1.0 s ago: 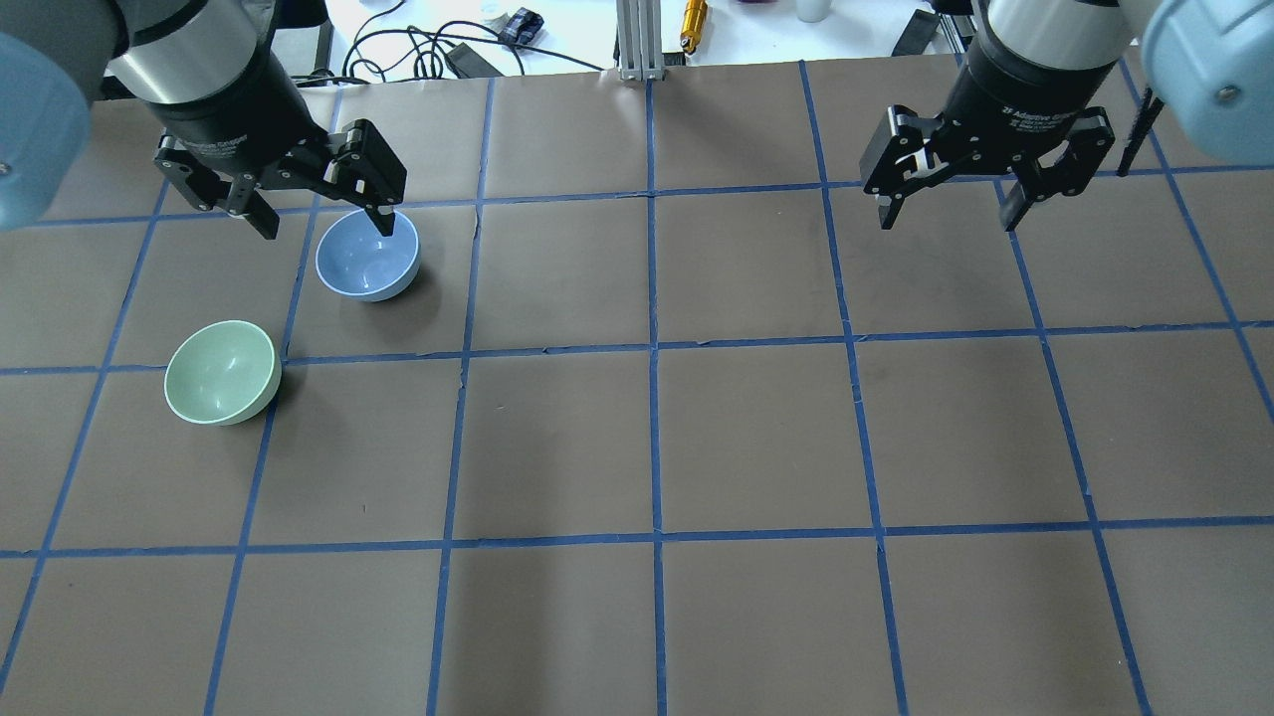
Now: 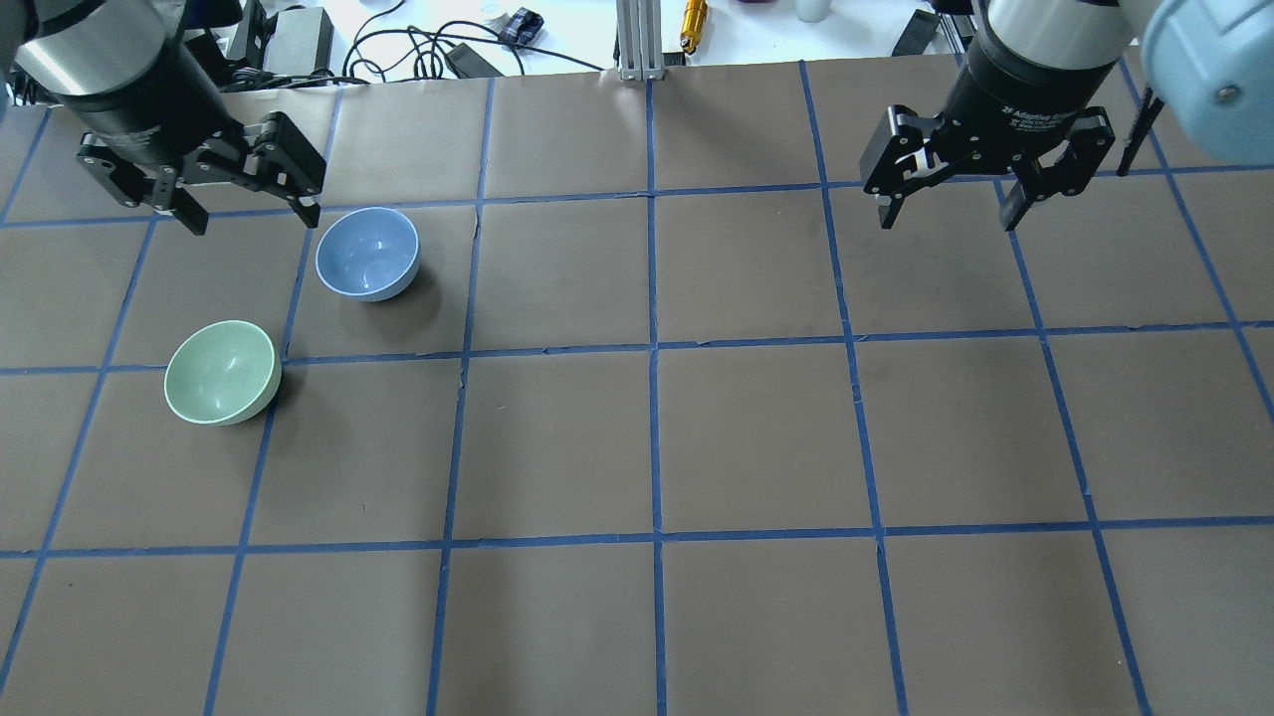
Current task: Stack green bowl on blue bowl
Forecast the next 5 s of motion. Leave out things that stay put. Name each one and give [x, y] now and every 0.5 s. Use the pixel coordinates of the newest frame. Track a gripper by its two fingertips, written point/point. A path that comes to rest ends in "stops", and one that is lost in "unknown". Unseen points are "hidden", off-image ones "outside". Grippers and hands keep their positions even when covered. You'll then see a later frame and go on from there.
green bowl: [223, 374] [223, 374] [223, 374] [223, 374] [223, 374] [221, 376] [238, 353] [276, 303] [315, 253] [345, 229] [357, 243]
robot's left gripper: [174, 234]/[273, 228] [114, 285]/[197, 280] [98, 329]/[171, 328] [117, 351]/[183, 351] [147, 378]/[206, 377] [175, 385]/[189, 385] [148, 339]/[150, 339] [229, 258]/[231, 258] [291, 237]/[294, 237] [302, 233]/[304, 233] [314, 247]/[317, 247]

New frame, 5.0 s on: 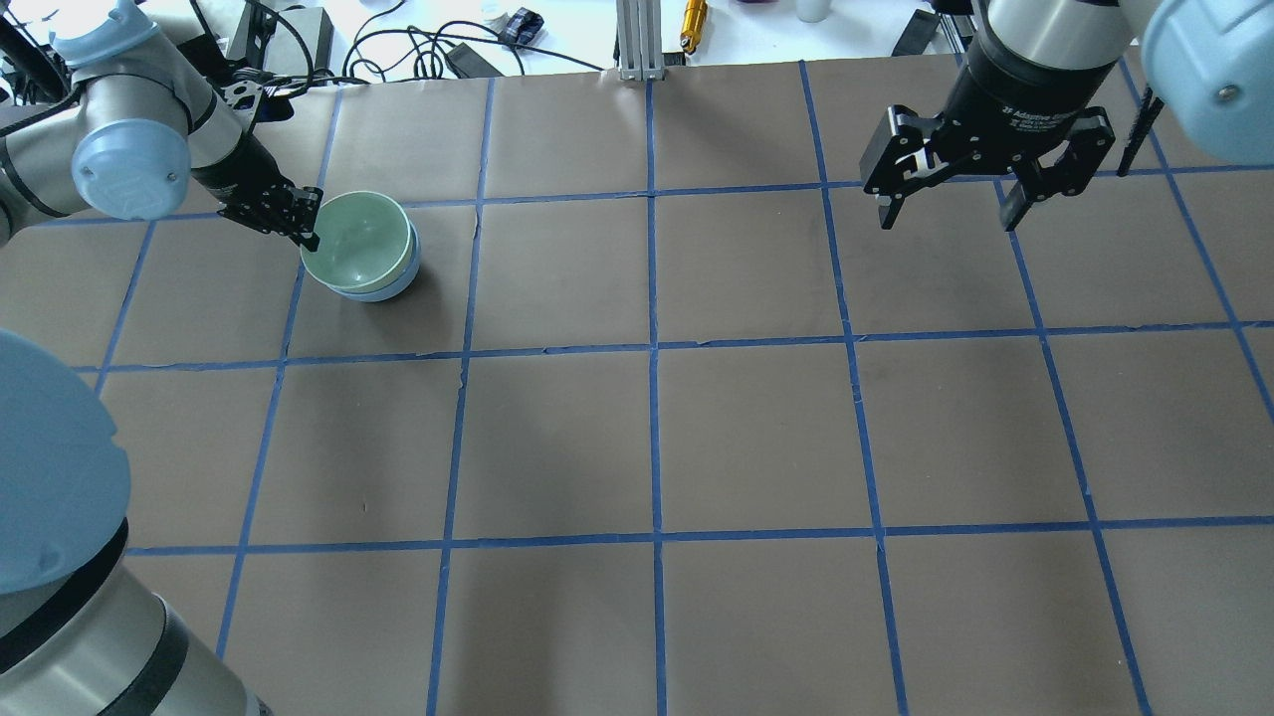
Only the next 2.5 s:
robot's left gripper: [314, 247]/[317, 247] [302, 250]/[328, 249] [272, 228]/[332, 225] [255, 194]/[336, 194] [280, 194]/[380, 189] [274, 226]/[380, 221]

